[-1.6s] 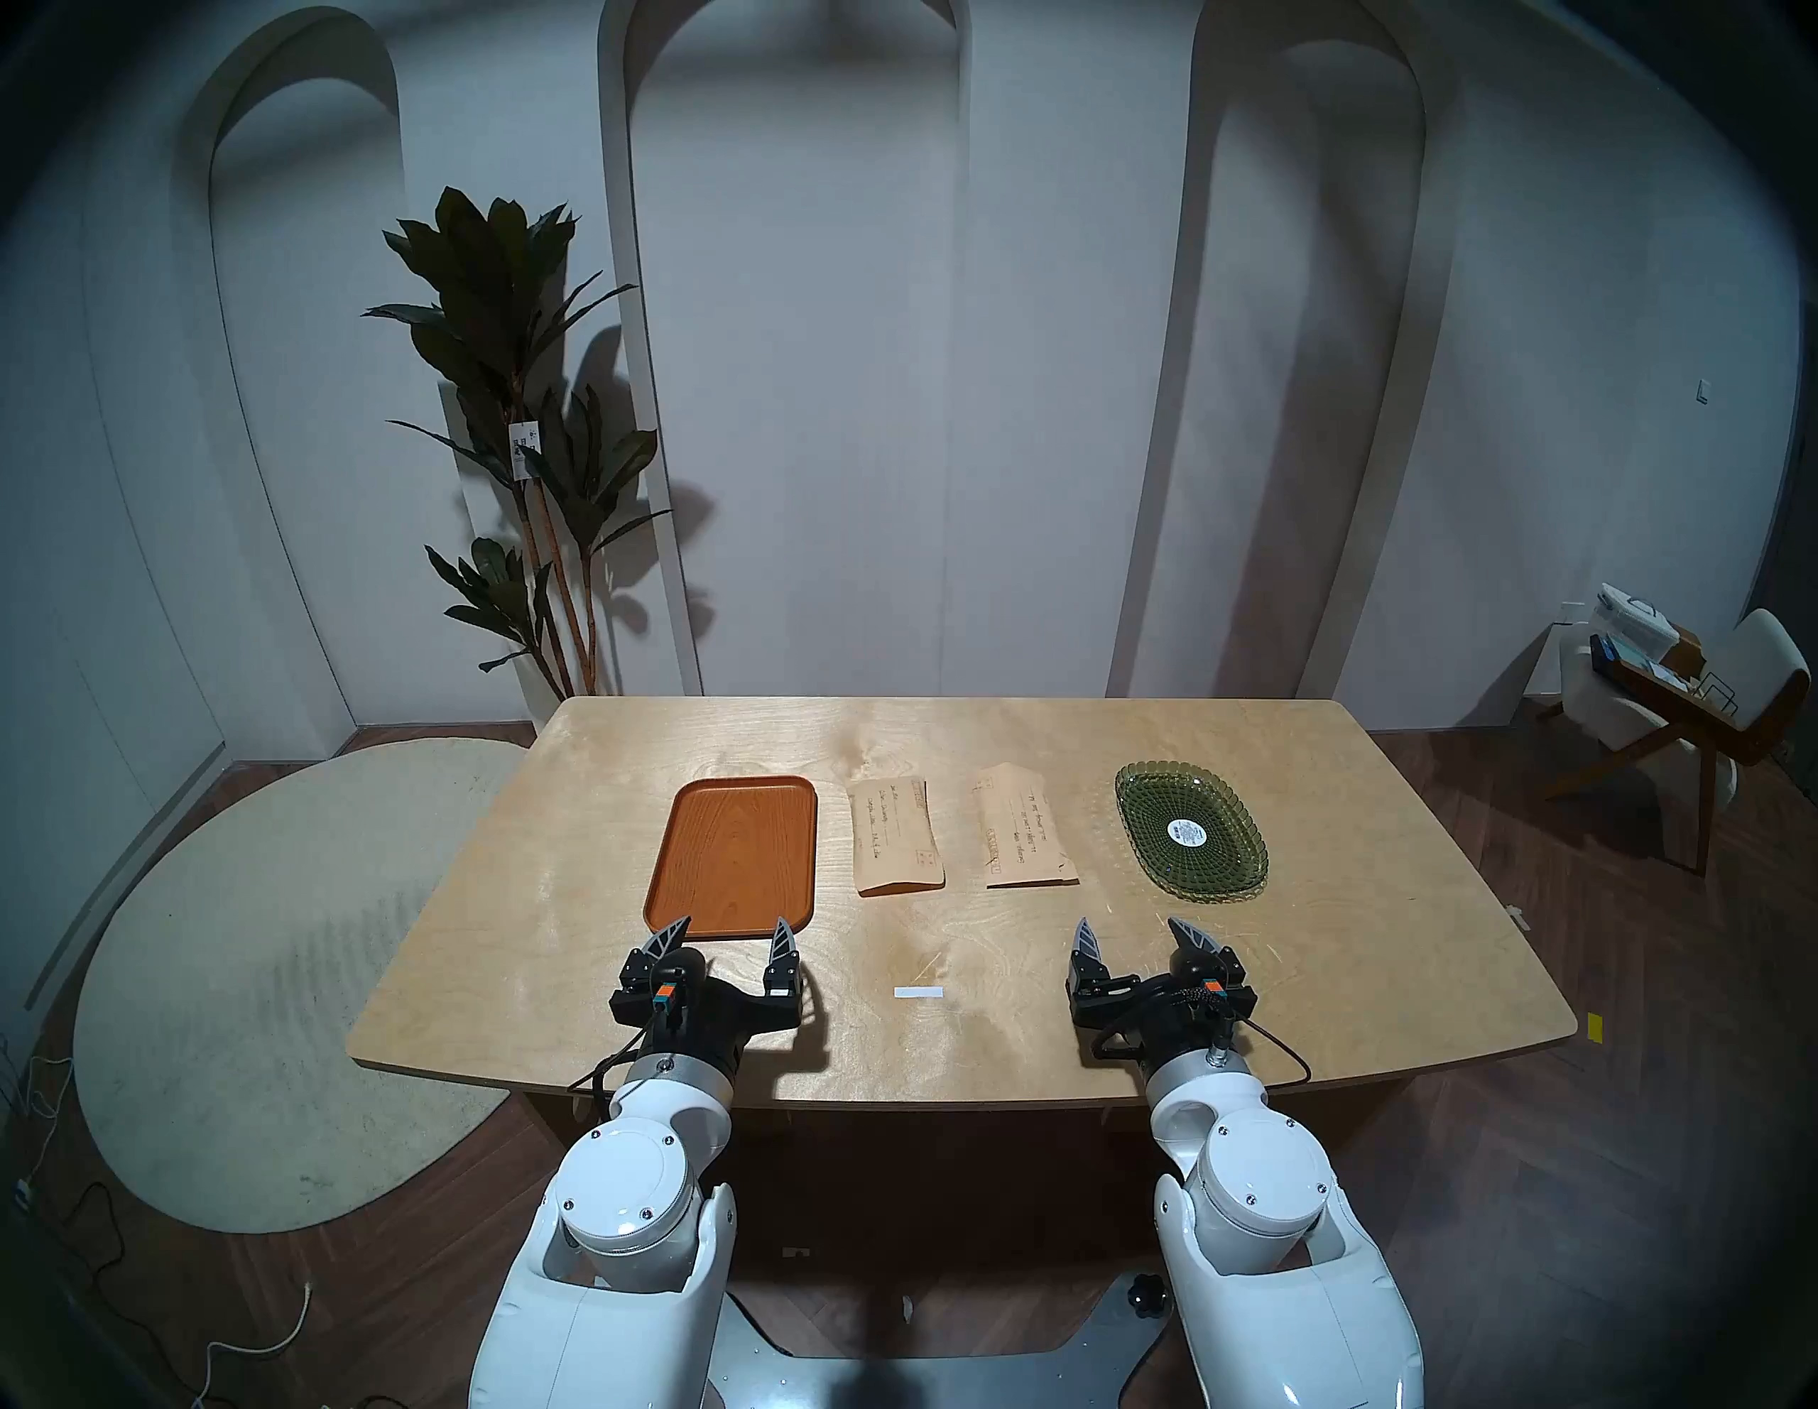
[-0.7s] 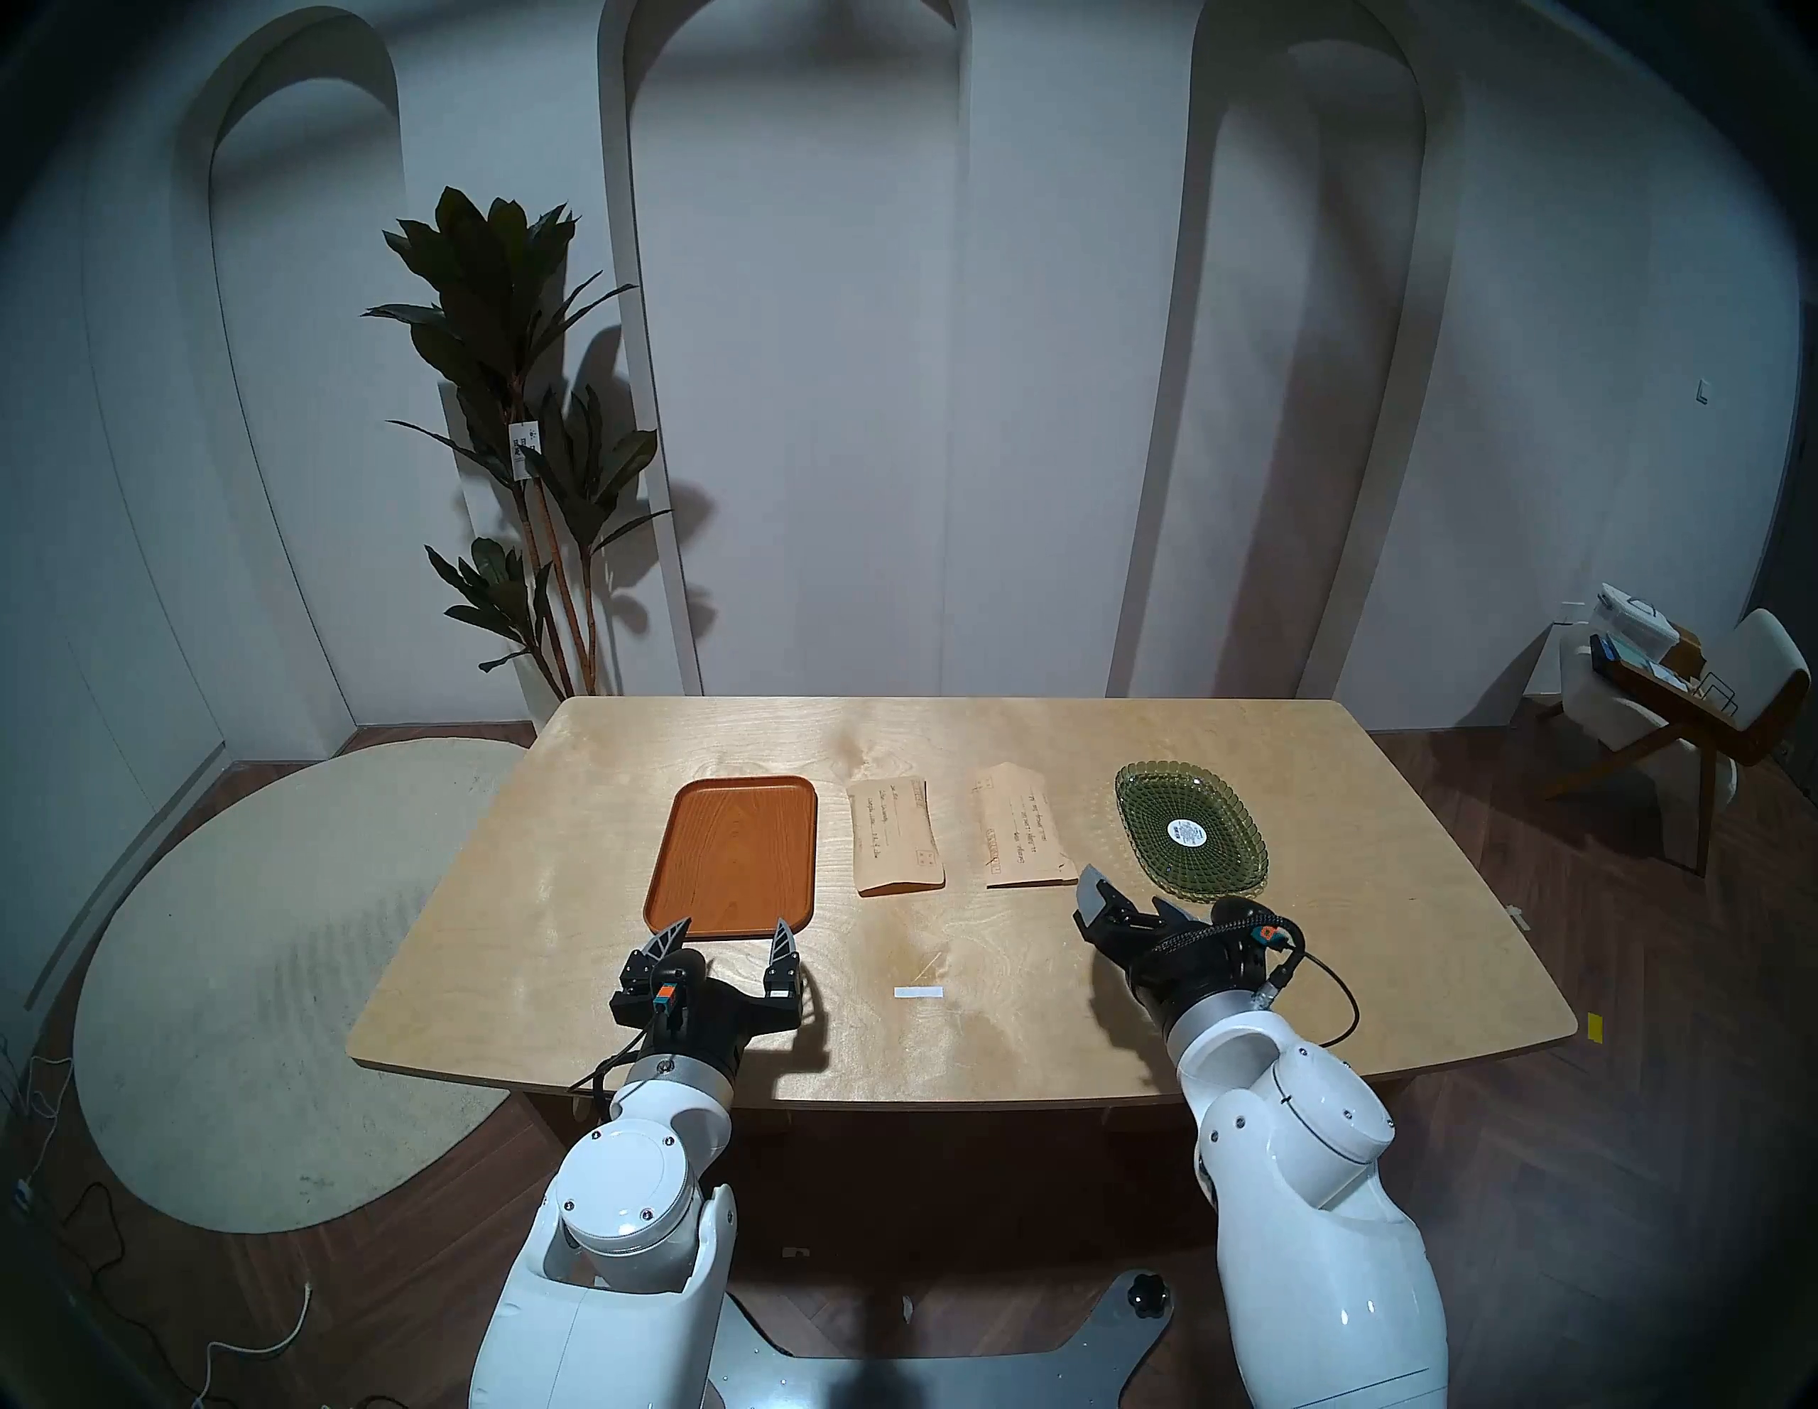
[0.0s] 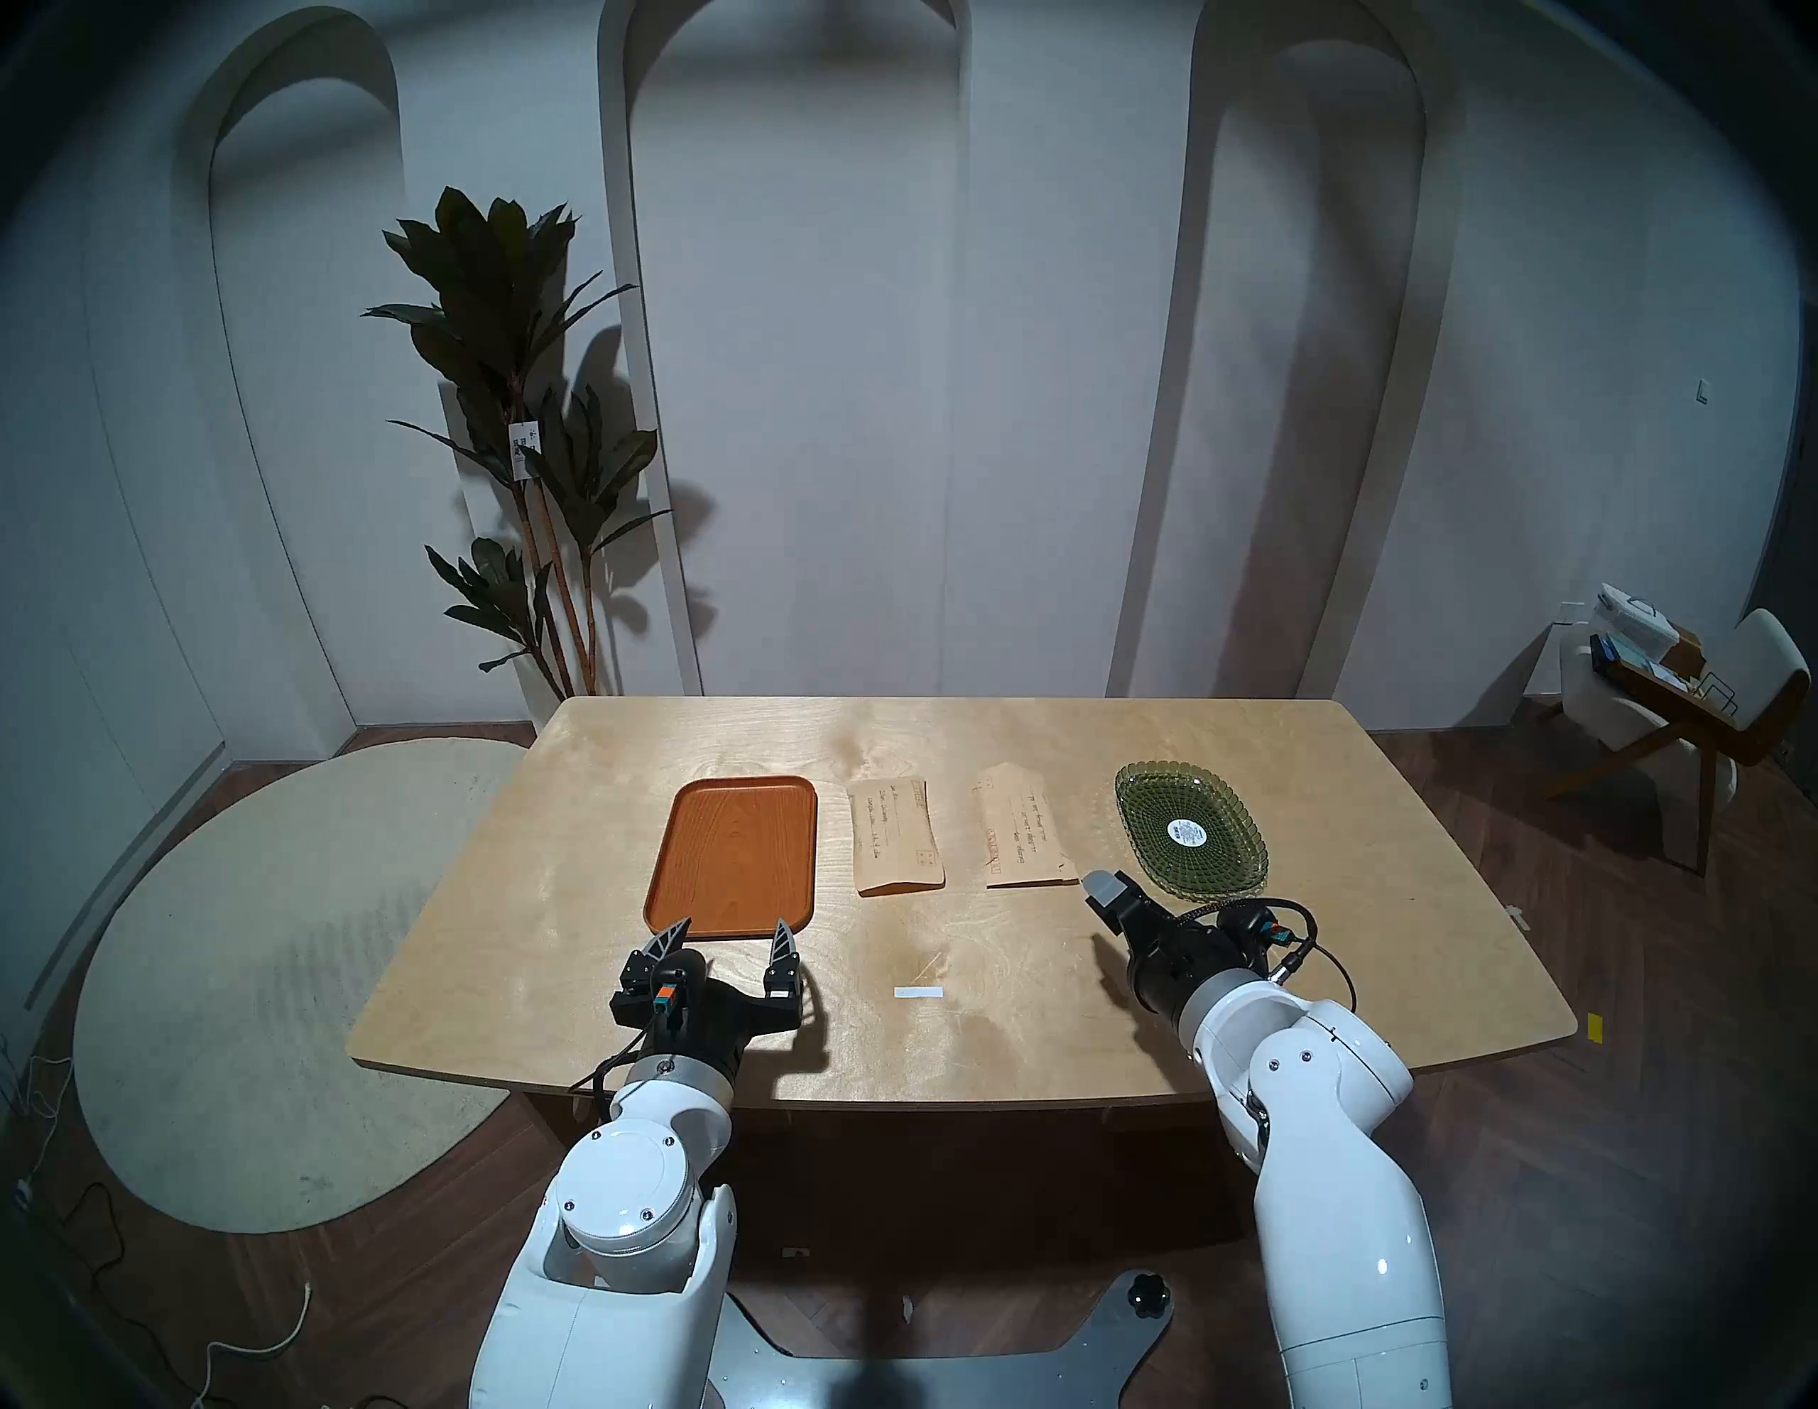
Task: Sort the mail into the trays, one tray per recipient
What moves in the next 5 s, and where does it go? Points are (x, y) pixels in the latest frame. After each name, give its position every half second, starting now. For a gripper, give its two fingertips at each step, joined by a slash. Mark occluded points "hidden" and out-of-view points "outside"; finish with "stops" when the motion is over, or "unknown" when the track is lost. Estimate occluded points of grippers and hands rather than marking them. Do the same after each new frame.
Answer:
brown paper envelope: (1023, 827) (1023, 827) (1023, 827) (1020, 824) (1014, 818) (1015, 810) (1044, 766) (1106, 718) (1144, 706) (1158, 741) (1167, 768)
right gripper: (1091, 878)/(1119, 909) (1062, 862)/(1087, 902) (1036, 841)/(1059, 891) (1031, 829)/(1044, 875) (1048, 839)/(1042, 864) (1049, 825)/(1045, 848) (1062, 749)/(1063, 772) (1105, 687)/(1107, 710) (1141, 669)/(1142, 691) (1162, 702)/(1162, 727) (1176, 728)/(1174, 752)

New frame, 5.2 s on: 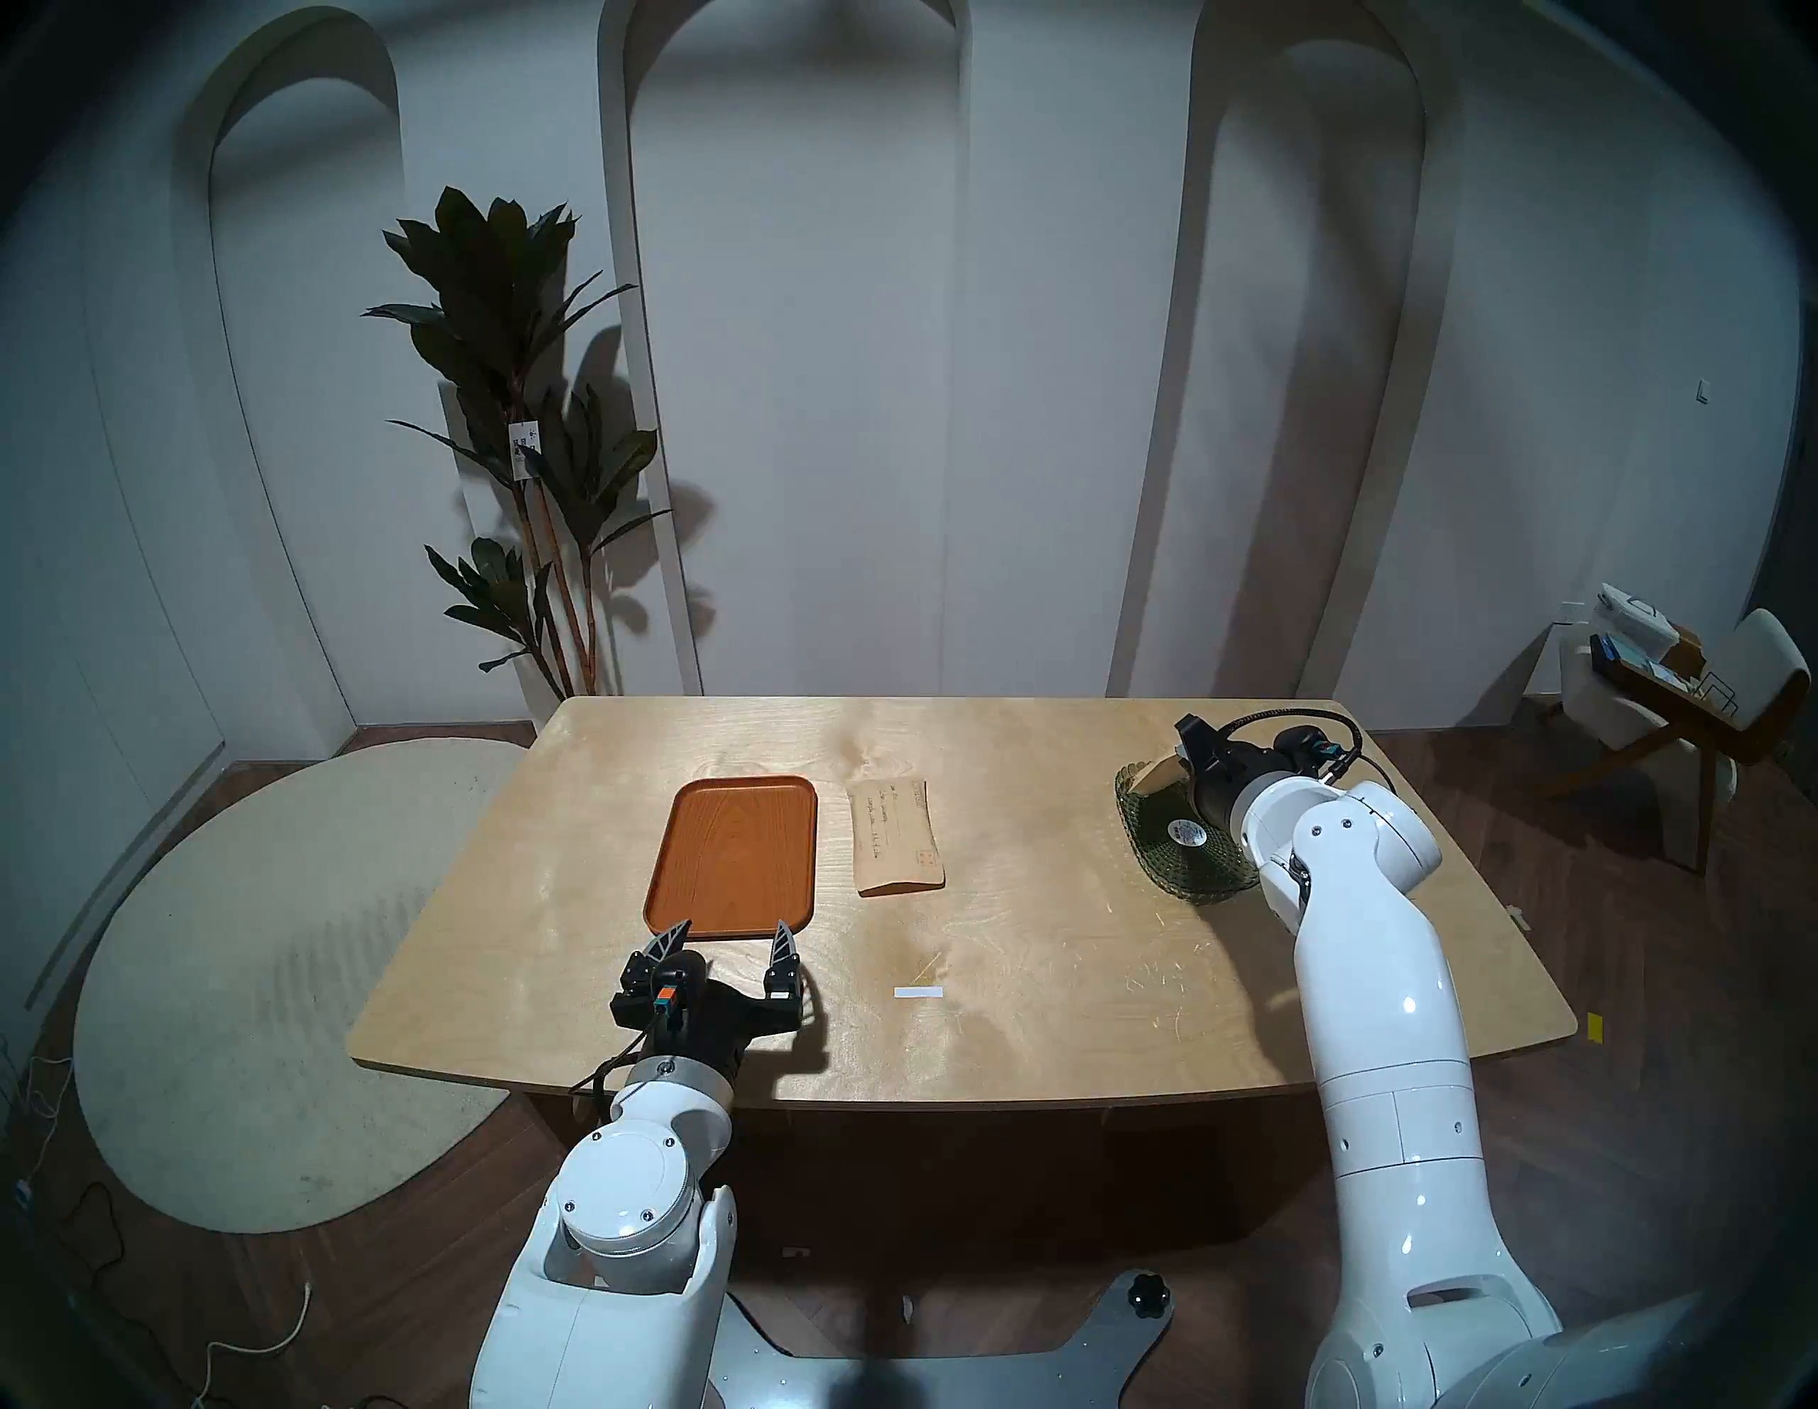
brown paper envelope: (1170, 773) (1176, 788) (1181, 803) (1187, 817) stops
right gripper: (1182, 733)/(1179, 756) (1198, 760)/(1193, 781) (1214, 788)/(1207, 806) (1209, 805)/(1211, 837) (1160, 810)/(1179, 862) (1144, 802)/(1163, 848) (1207, 769)/(1215, 811) (1270, 736)/(1267, 773) (1339, 731)/(1373, 751) (1361, 736)/(1432, 720) (1355, 728)/(1426, 694)

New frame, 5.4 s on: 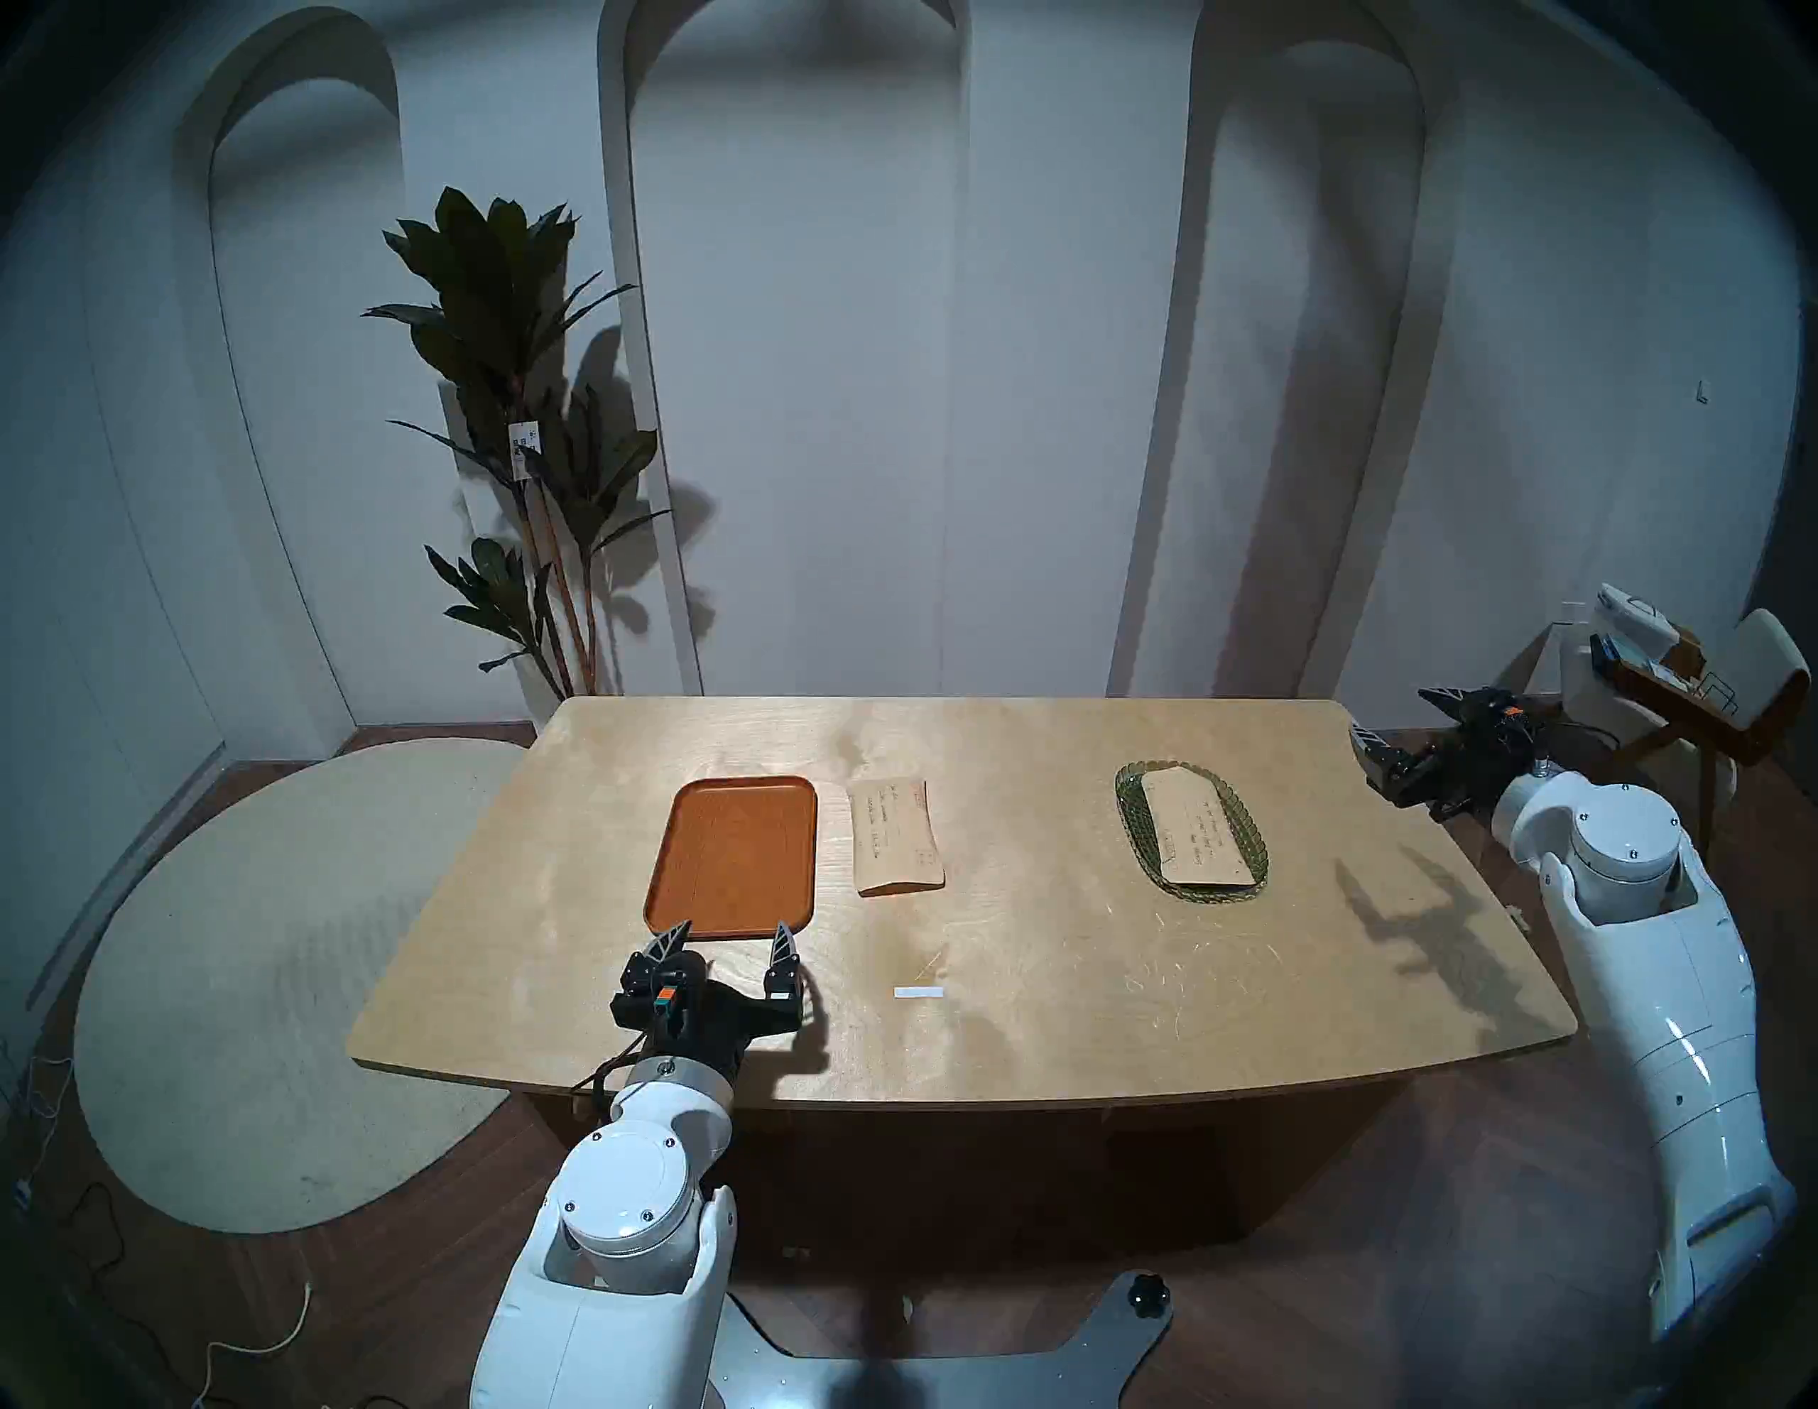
left gripper: (687, 918)/(781, 920) (723, 876)/(810, 901) (767, 824)/(846, 878) (836, 833)/(877, 906) (879, 801)/(893, 896) (902, 777)/(902, 874) (904, 786)/(903, 875) (901, 802)/(901, 882) (898, 818)/(900, 889) stops

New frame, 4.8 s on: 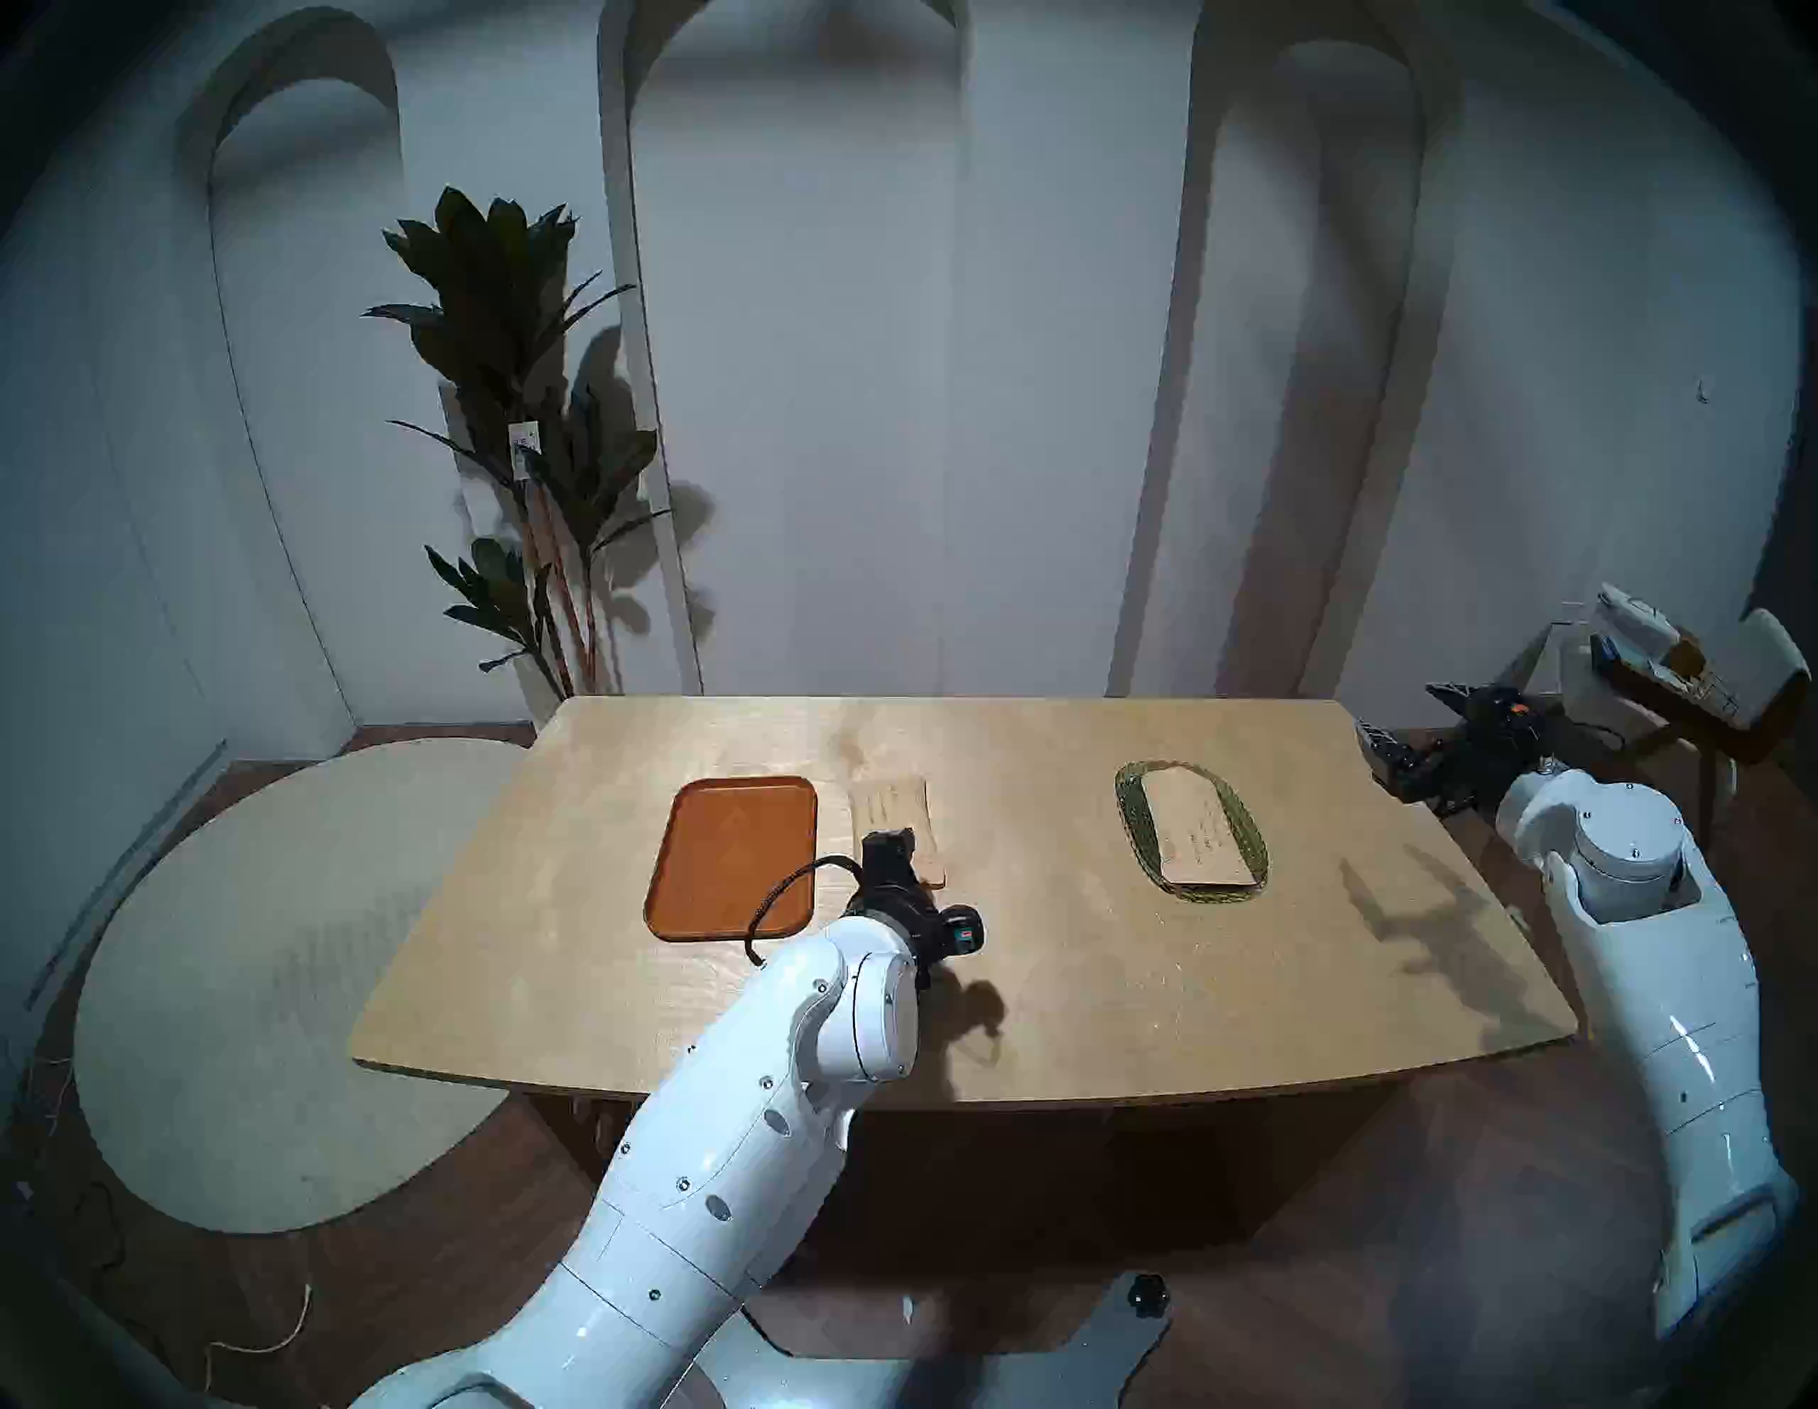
brown paper envelope: (895, 835) (895, 835) (895, 832) (897, 826) (902, 804) (888, 773) (851, 735) (815, 696) (788, 730) (761, 764) (753, 767)
left gripper: (889, 829)/(892, 898) (881, 818)/(886, 883) (859, 804)/(872, 869) (841, 797)/(861, 855) (840, 803)/(861, 830) (818, 761)/(843, 779) (790, 730)/(811, 740) (761, 699)/(778, 702) (730, 731)/(748, 734) (699, 764)/(719, 767) (685, 773)/(704, 773)

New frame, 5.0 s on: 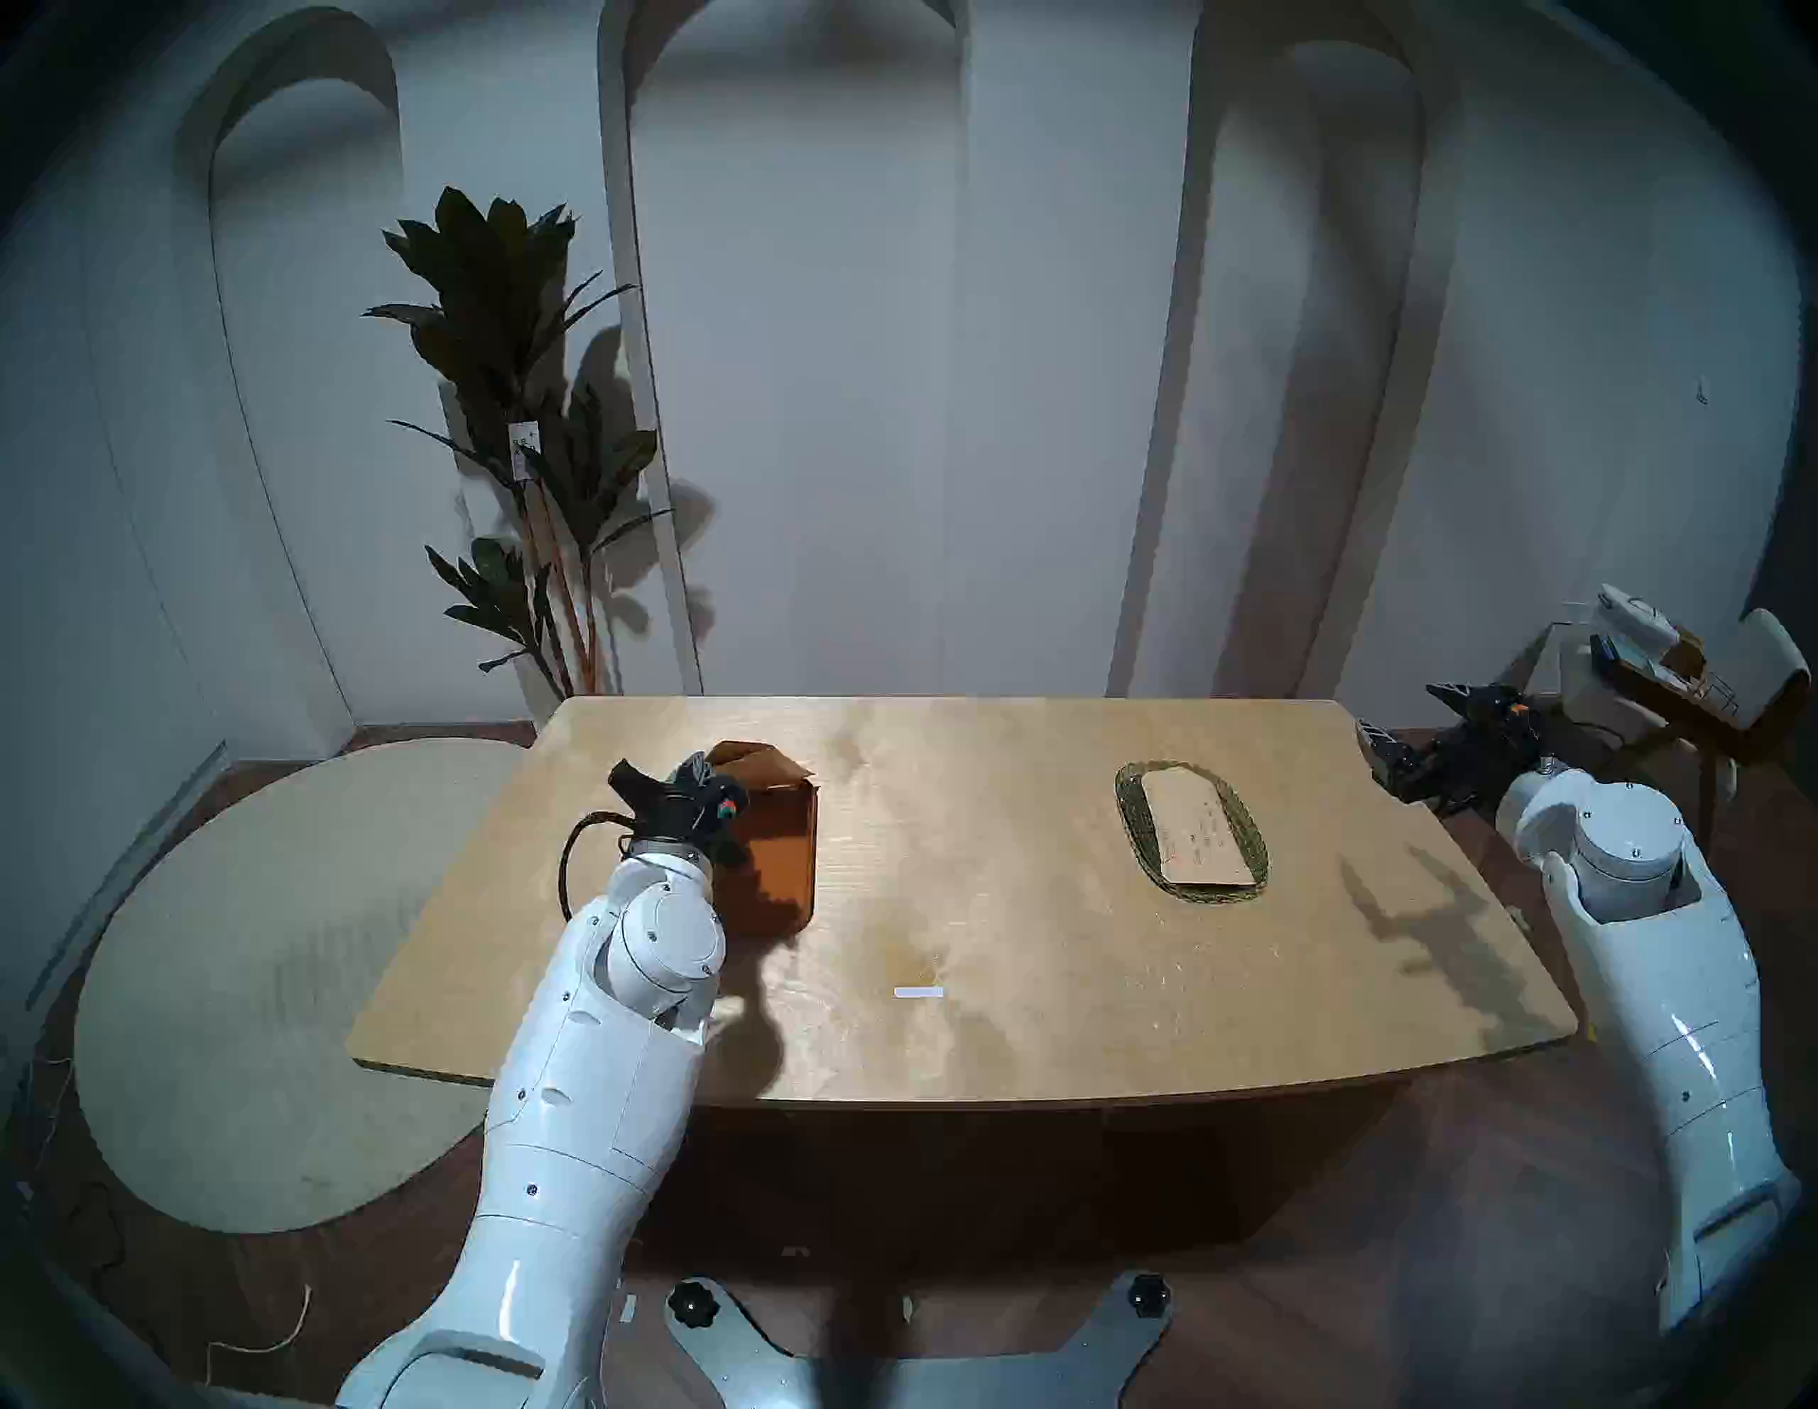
brown paper envelope: (753, 767) (738, 767) (735, 777) (732, 787) (732, 808) (739, 824) (748, 831) stops
left gripper: (685, 773)/(704, 773) (662, 773)/(685, 773) (667, 792)/(689, 790) (673, 812)/(693, 808) (665, 820)/(705, 841) (681, 803)/(739, 862) (715, 809)/(784, 873) (667, 798)/(754, 845) (528, 745)/(619, 768) (426, 725)/(527, 739) (419, 707)/(518, 719)

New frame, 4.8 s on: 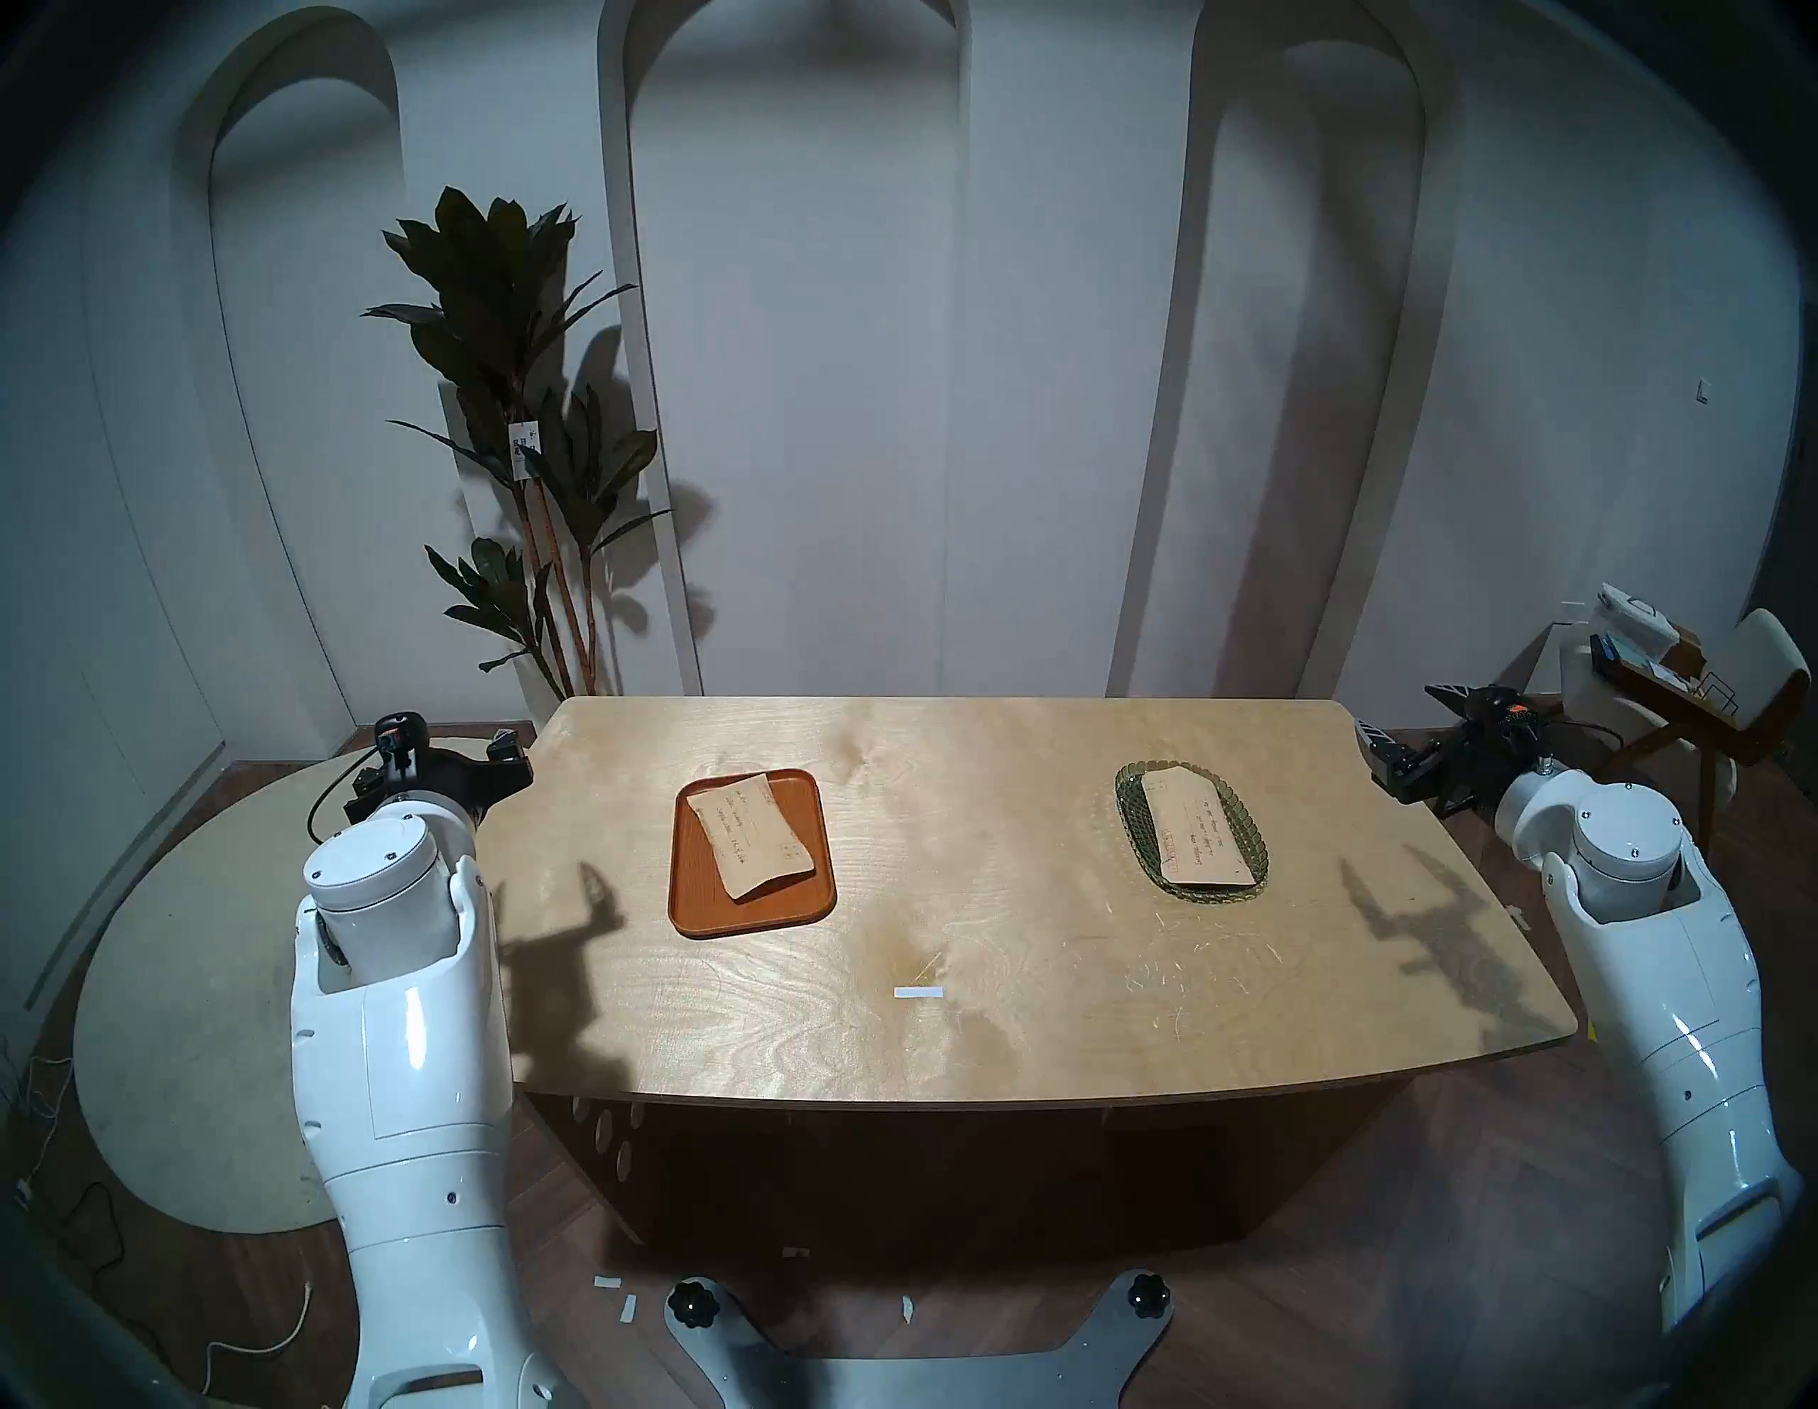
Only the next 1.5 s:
left gripper: (409, 719)/(508, 730) (435, 690)/(532, 702) (424, 678)/(523, 687) (427, 676)/(527, 687)

